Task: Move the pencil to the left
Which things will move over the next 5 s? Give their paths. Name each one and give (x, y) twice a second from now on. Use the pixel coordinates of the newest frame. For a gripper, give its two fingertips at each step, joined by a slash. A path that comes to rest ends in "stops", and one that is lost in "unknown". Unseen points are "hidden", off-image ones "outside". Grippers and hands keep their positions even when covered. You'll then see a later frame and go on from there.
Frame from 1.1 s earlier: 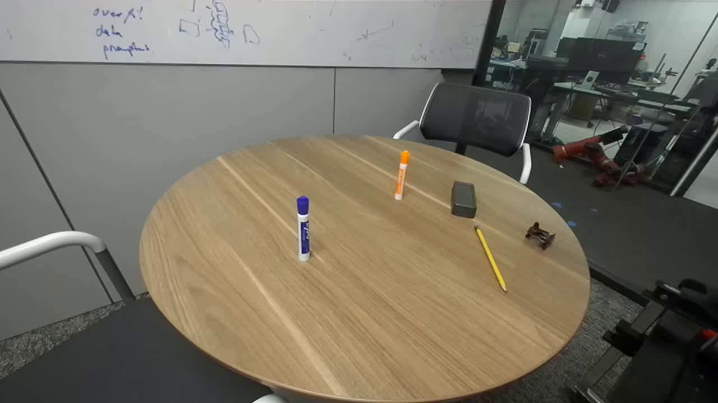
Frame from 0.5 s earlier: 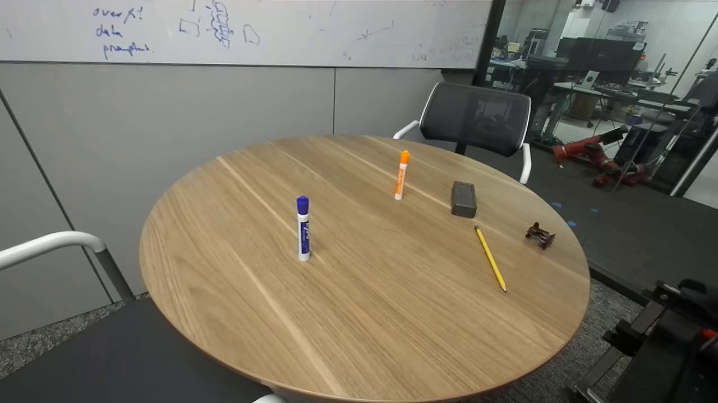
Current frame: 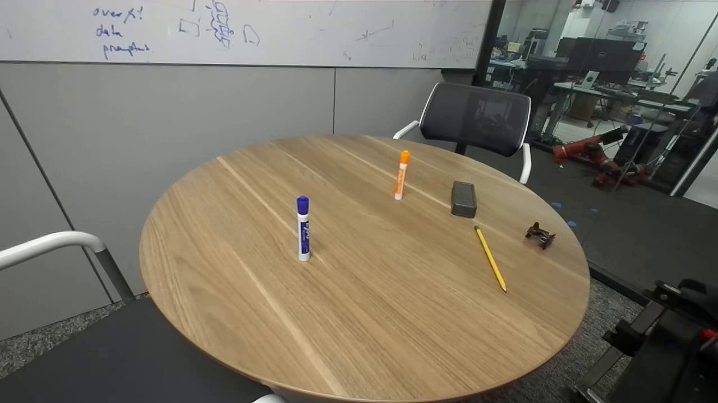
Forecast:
yellow pencil: (490, 259) (490, 259) (490, 259) (490, 259) (490, 259) (490, 259) (485, 257) (448, 249) (410, 240) (371, 233) (346, 233)
gripper: outside (717, 147)/(660, 130) (553, 173)/(500, 150) (507, 218)/(460, 205) (500, 249)/(454, 238) (510, 251)/(466, 241) (492, 252)/(467, 247) (492, 255)/(487, 255) (472, 226)/(466, 225) (356, 226)/(350, 225) (350, 223)/(345, 221)

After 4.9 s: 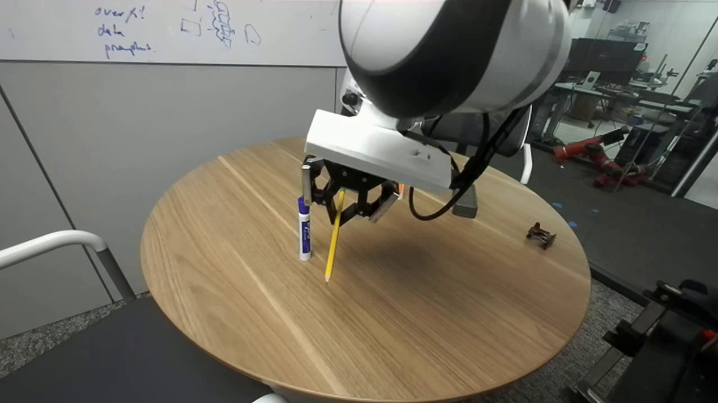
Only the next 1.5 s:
yellow pencil: (335, 232) (373, 236) (380, 251) (384, 265)
gripper: (338, 227)/(332, 225) (377, 232)/(372, 230) (388, 257)/(382, 256) (396, 244)/(365, 237)

